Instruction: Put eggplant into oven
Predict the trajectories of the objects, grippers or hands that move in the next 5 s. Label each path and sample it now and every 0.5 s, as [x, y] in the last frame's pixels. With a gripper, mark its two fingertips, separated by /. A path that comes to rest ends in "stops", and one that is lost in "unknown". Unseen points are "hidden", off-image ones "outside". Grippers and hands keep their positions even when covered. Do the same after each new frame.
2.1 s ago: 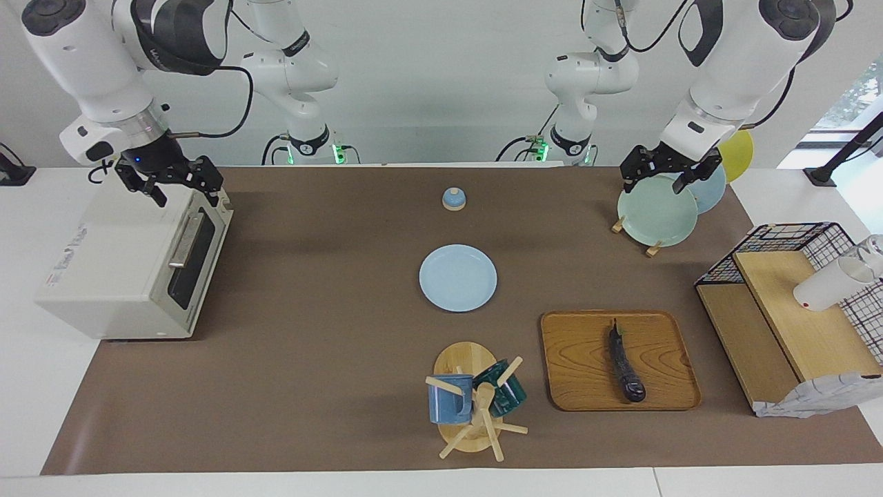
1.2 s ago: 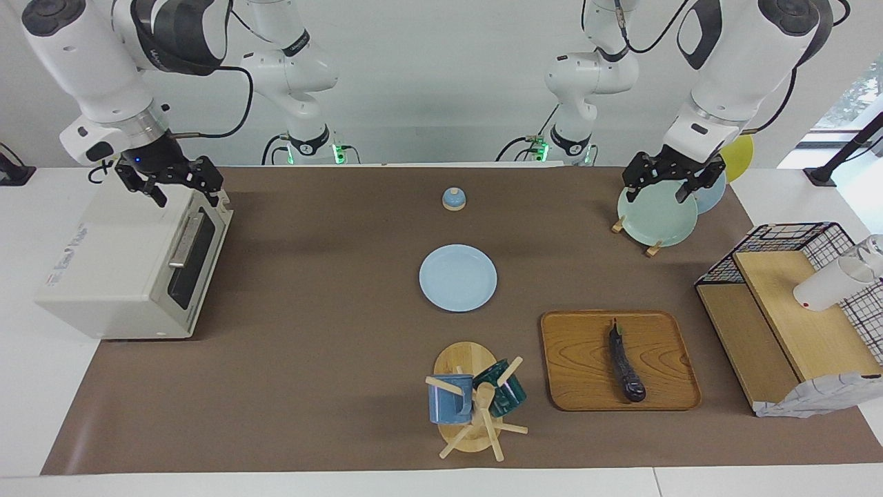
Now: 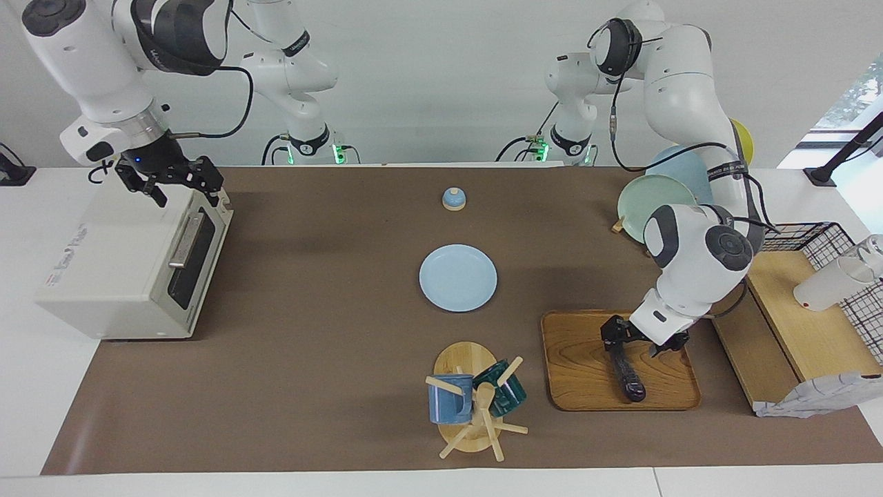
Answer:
dark purple eggplant: [625, 364] [625, 364] [625, 364] [625, 363] [623, 346] [557, 279] [479, 254] [455, 257] [459, 266] [443, 273] [445, 273]
oven door with glass window: [196, 262] [196, 262] [196, 262] [196, 262] [196, 262] [196, 262] [196, 262] [196, 262] [197, 262] [222, 269] [238, 277]
robot's left gripper: [610, 347]/[651, 352] [609, 352]/[650, 358] [602, 352]/[642, 358] [612, 356]/[628, 358] [612, 342]/[623, 343] [550, 262]/[562, 263] [456, 250]/[466, 251] [443, 256]/[452, 257] [449, 261]/[461, 261] [457, 261]/[493, 261] [560, 256]/[601, 258]
robot's right gripper: [164, 204]/[213, 204] [165, 204]/[213, 204] [165, 204]/[213, 204] [166, 205]/[214, 205] [159, 204]/[207, 204] [192, 215]/[221, 215] [204, 227]/[204, 227] [192, 232]/[193, 232] [192, 237]/[192, 237] [260, 274]/[260, 274] [278, 291]/[278, 291]

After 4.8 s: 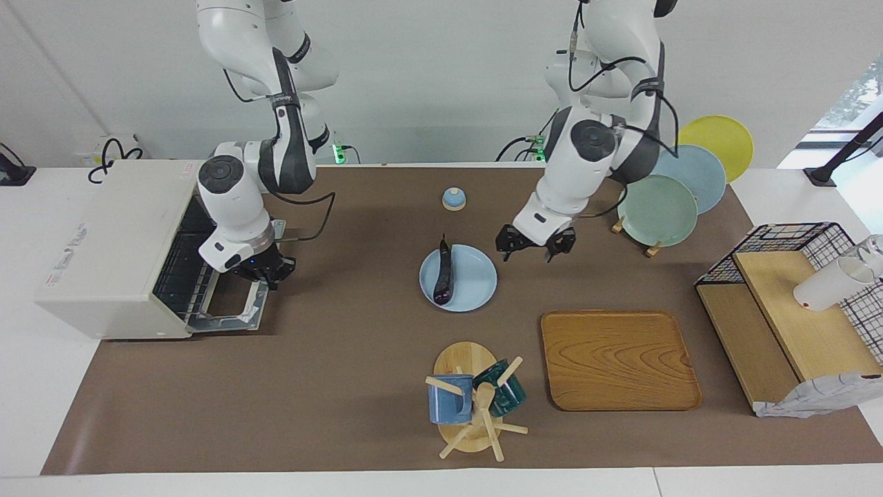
dark purple eggplant: [443, 273] [448, 273] [447, 273] [447, 273] [447, 273] [442, 274] [400, 283] [293, 287] [218, 265] [200, 263] [177, 261]
light blue plate: [458, 277] [458, 277] [458, 277] [458, 277] [458, 277] [452, 278] [411, 284] [302, 286] [230, 266] [211, 263] [189, 261]
robot's left gripper: [509, 259]/[548, 260] [609, 243]/[651, 245] [626, 200]/[671, 201] [626, 196]/[670, 197] [629, 197]/[673, 195] [636, 197]/[679, 194] stops
robot's right gripper: [273, 287]/[273, 287] [312, 289]/[313, 289] [459, 250]/[459, 250] [503, 276]/[515, 276] [490, 282]/[503, 281] [486, 283]/[492, 282] [453, 276]/[454, 276] [339, 285]/[341, 285] [273, 260]/[274, 260] [254, 257]/[255, 257] [225, 256]/[226, 256]

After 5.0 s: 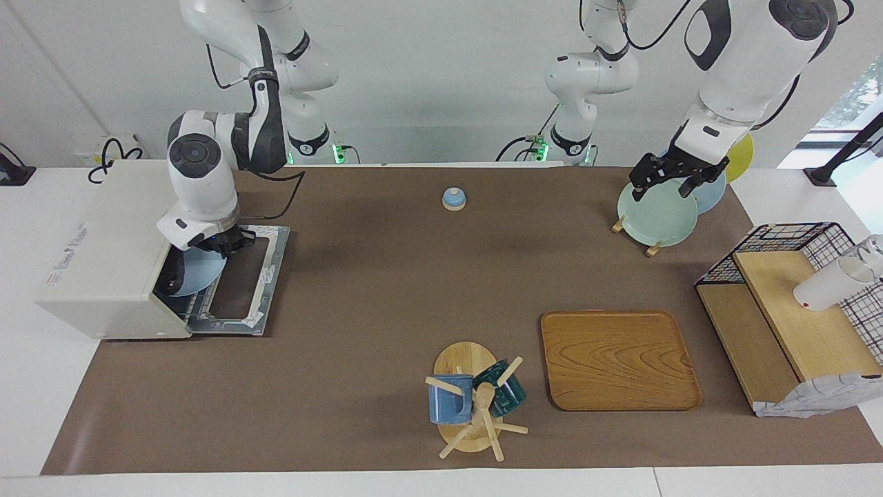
light blue plate: [186, 261] [199, 261] [200, 261] [200, 261] [200, 261] [195, 260] [174, 257] [162, 257] stops
oven door with glass window: [240, 279] [240, 279] [240, 279] [240, 279] [240, 279] [236, 276] [213, 265] [197, 262] stops
robot's right gripper: [225, 256]/[227, 256] [225, 255]/[246, 255] [277, 270]/[278, 270] [289, 276]/[290, 276] [281, 278]/[282, 278] [277, 270]/[277, 270] [232, 244]/[234, 244] [191, 235]/[195, 234] [171, 223]/[178, 223] [182, 221]/[211, 218] [175, 211]/[225, 206]

